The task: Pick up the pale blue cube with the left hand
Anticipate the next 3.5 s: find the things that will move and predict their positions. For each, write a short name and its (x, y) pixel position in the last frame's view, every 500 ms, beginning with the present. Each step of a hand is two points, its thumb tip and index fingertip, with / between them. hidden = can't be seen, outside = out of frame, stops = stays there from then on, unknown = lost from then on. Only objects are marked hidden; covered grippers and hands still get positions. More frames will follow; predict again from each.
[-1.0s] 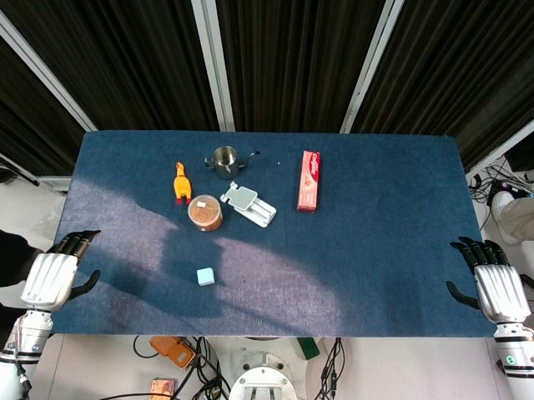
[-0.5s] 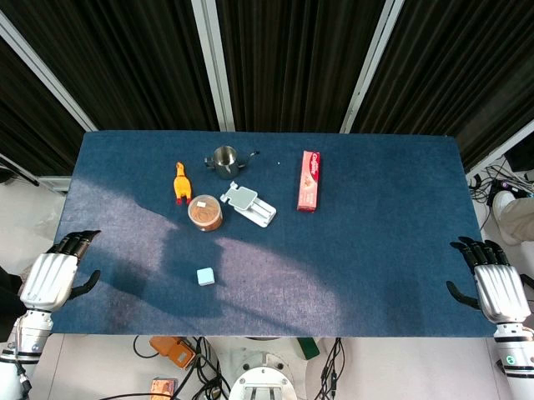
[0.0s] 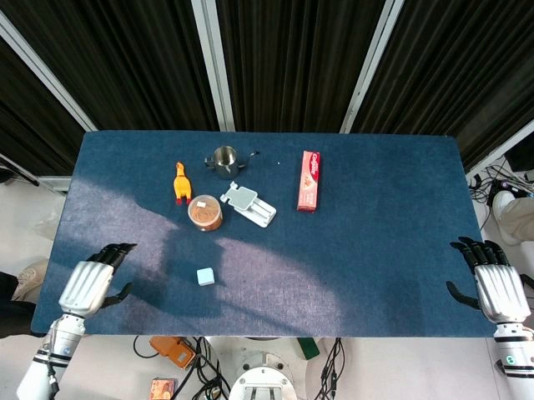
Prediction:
pale blue cube: (205, 277) (205, 277) (205, 277) (205, 277) (205, 277) (204, 275) (203, 269) (205, 261)
left robot hand: (131, 283)/(137, 244) (180, 292)/(192, 254) (198, 289)/(210, 253) (199, 290)/(210, 256) (205, 289)/(214, 258) (204, 286)/(211, 260) (203, 278)/(207, 259) (203, 270)/(209, 251)

